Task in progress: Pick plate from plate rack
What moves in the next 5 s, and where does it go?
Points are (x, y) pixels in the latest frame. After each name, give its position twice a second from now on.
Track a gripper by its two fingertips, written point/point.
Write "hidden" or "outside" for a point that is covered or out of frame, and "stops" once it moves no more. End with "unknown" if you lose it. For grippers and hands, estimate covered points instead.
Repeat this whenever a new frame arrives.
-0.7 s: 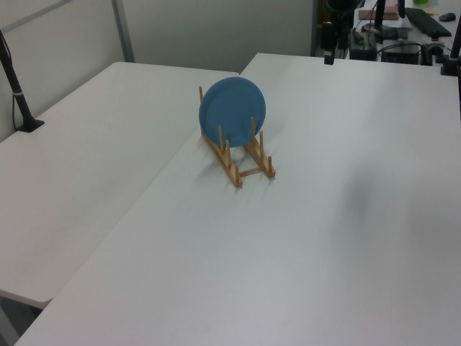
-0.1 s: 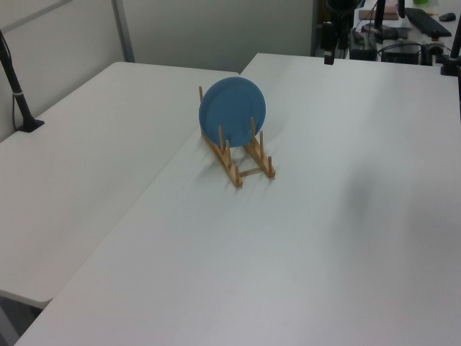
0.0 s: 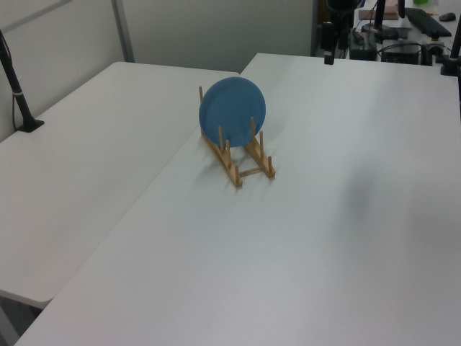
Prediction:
gripper: (342, 50)/(329, 64) (342, 50)/(329, 64) (338, 49)/(325, 63) (326, 49)/(313, 62) (319, 44)/(304, 57) (303, 48)/(289, 62) (277, 63)/(267, 79) (262, 83)/(256, 94) (258, 87)/(254, 95) (256, 84)/(255, 87) (256, 81)/(255, 83)

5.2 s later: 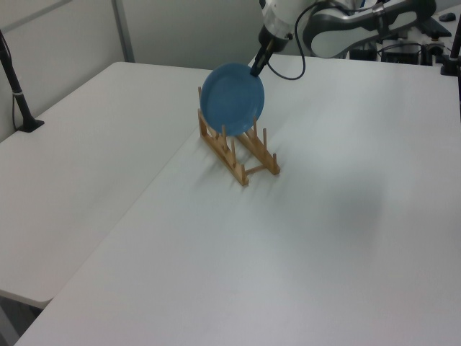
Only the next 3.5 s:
blue plate: (232, 99) (240, 83) (262, 96) (308, 133) (349, 170) (348, 184) stops
gripper: (255, 72)/(254, 74) (259, 54)/(258, 55) (279, 71)/(279, 72) (313, 105)/(313, 106) (333, 146)/(334, 147) (325, 162)/(327, 163) (310, 127)/(317, 139) (332, 58)/(327, 75)

